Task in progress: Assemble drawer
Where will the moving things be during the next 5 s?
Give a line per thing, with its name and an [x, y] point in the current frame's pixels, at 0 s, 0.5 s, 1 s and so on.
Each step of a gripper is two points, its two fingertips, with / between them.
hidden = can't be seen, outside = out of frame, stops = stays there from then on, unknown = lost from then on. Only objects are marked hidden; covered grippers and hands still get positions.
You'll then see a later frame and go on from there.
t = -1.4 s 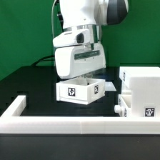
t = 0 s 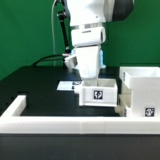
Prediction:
small white drawer with knob: [98, 92] [103, 92] [106, 92] [111, 93] [111, 93] [110, 94] [113, 94] [114, 93] stops
gripper: [94, 90]/[94, 90] [97, 89]/[97, 89] [101, 89]/[101, 88] [105, 90]/[105, 90] [106, 90]/[106, 90] [103, 91]/[103, 90] [105, 91]/[105, 91] [108, 90]/[108, 90] [109, 92]/[109, 89] [107, 85]/[107, 78] [98, 77]/[98, 70]

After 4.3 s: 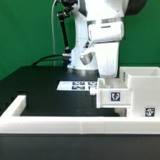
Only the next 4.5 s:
small white drawer with knob: [114, 93] [114, 93] [114, 93] [115, 93] [117, 92] [128, 93] [138, 93] [141, 93] stops
gripper: [110, 90]/[109, 83] [99, 76]/[99, 69] [87, 83]/[88, 75] [92, 96]/[93, 86] [96, 96]/[96, 87] [108, 97]/[104, 88] [116, 97]/[112, 88] [120, 96]/[115, 87] [122, 96]/[117, 87] [88, 91]/[87, 82]

